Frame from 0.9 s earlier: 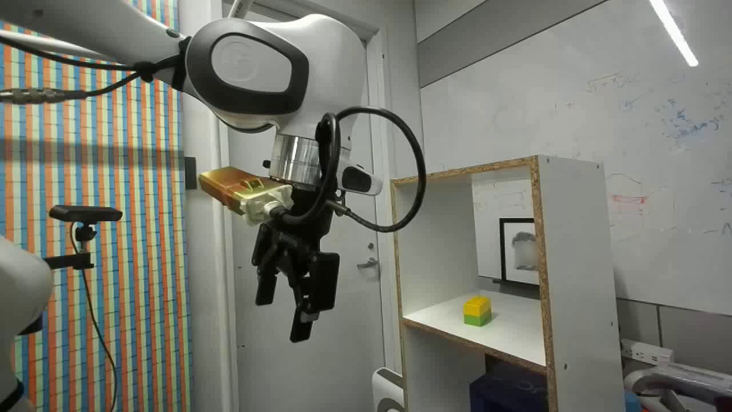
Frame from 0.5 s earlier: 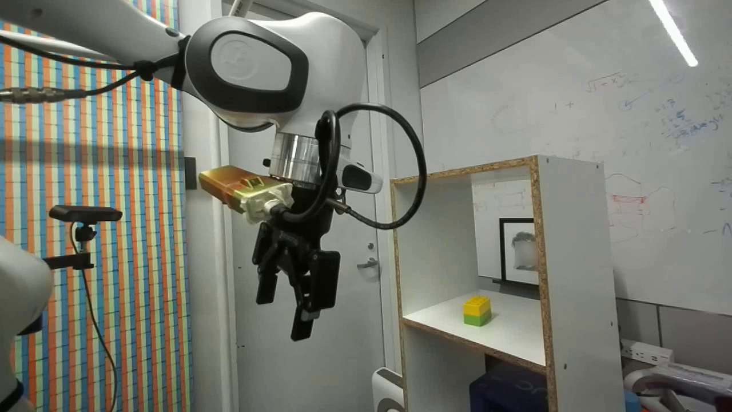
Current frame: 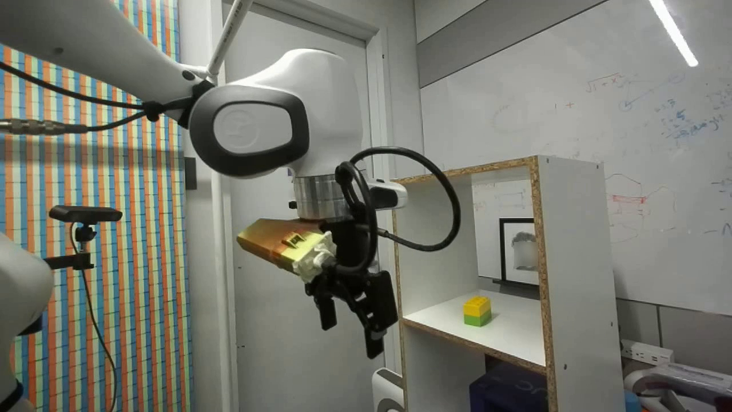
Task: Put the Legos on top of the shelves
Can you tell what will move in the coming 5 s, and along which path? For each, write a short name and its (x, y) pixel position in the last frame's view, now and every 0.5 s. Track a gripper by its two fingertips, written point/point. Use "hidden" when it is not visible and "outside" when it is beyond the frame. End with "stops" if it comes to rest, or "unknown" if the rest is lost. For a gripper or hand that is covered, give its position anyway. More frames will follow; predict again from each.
yellow and green Lego stack: (477, 310) (477, 310) (477, 310) (477, 310) (481, 312) (495, 320) (465, 331) (424, 302) (405, 217) (420, 136) (459, 154)
gripper: (374, 354)/(330, 329) (434, 360)/(392, 338) (479, 327)/(439, 310) (503, 330)/(462, 312) (503, 330)/(480, 320) (510, 334)/(490, 327) (491, 352)/(469, 344) (428, 335)/(408, 327) (403, 224)/(386, 219) (418, 152)/(403, 148) (462, 167)/(448, 163)

